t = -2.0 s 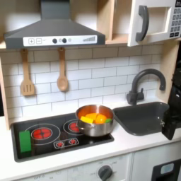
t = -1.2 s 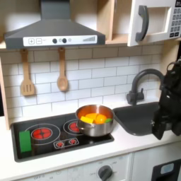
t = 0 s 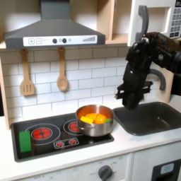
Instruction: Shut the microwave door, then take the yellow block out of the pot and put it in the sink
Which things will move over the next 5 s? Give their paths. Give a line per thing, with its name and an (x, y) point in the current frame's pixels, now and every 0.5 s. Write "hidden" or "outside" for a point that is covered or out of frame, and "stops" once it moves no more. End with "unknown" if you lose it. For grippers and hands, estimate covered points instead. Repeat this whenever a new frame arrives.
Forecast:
gripper: (130, 104) (126, 89) (121, 79) (110, 74) (101, 68) (96, 68) (115, 95) (121, 105) (108, 95) (95, 82) (86, 73)

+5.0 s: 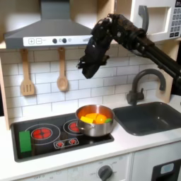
gripper: (86, 73) (80, 65) (76, 58) (72, 50) (69, 46) (67, 45) (68, 44) (67, 44) stops

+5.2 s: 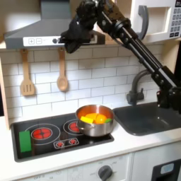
gripper: (68, 46) (76, 58) (90, 74) (103, 85) (115, 93) (117, 94) (124, 95) (132, 93) (140, 89) (140, 84) (138, 77)

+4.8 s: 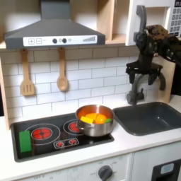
white microwave door: (154, 20) (150, 19) (148, 19) (147, 19) stops
gripper: (139, 79) (132, 74) (124, 71) (120, 69) (117, 69) (112, 77) (107, 84) (99, 88) (84, 91) (81, 95) (82, 99)

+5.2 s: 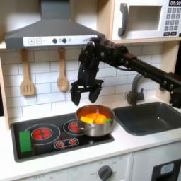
gripper: (82, 99) (83, 101) (83, 105) (86, 108) (88, 110) (87, 113) (88, 117) (89, 118) (90, 116) (88, 117) (87, 117)

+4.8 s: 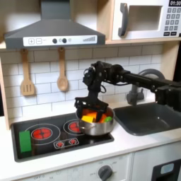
yellow block: (87, 121) (87, 121) (87, 120) (86, 116) (86, 110) (94, 100) (109, 97) (122, 103) (134, 109) (136, 113) (137, 116)
orange toy vegetable with green stem: (98, 118) (97, 118) (97, 117) (96, 117) (94, 119) (91, 121) stops
gripper: (87, 117) (86, 117) (86, 117) (84, 115) (85, 103) (92, 93) (111, 87) (129, 96) (132, 102) (135, 108) (134, 110)

